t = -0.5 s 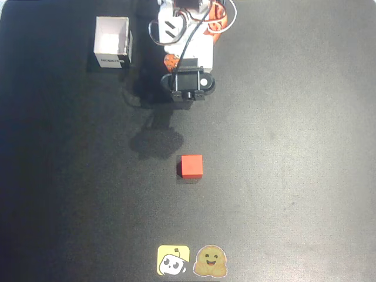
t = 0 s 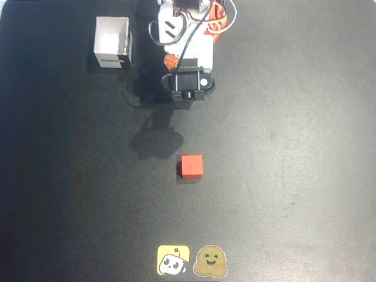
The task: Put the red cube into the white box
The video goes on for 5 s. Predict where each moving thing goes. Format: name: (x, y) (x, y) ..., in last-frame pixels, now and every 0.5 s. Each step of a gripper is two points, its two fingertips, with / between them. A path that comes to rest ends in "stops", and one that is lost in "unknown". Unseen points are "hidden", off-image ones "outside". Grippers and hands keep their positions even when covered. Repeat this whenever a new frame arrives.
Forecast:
red cube: (192, 167) (192, 167) (192, 167) (192, 167) (192, 167) hidden (192, 167) (192, 167) (188, 165) (168, 148) (137, 89)
gripper: (185, 102)/(185, 102) (185, 102)/(185, 102) (185, 102)/(185, 102) (186, 102)/(186, 102) (185, 131)/(185, 131) (191, 166)/(191, 159) (196, 180)/(196, 161) (199, 186)/(200, 168) (198, 186)/(199, 176) (162, 171)/(169, 162) (86, 77)/(98, 75)

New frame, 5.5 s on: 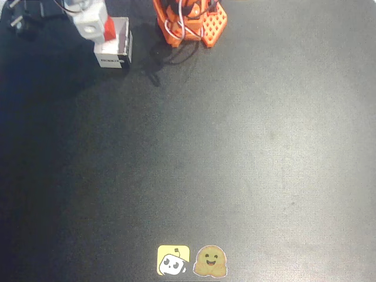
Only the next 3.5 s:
red cube: (106, 29) (106, 32) (109, 49) stops
gripper: (86, 37)/(99, 37) (88, 35)/(103, 33) (89, 35)/(109, 33) (87, 94)/(88, 94) (173, 118)/(173, 118) (185, 123)/(185, 123) (187, 103)/(187, 103) (187, 103)/(187, 102)

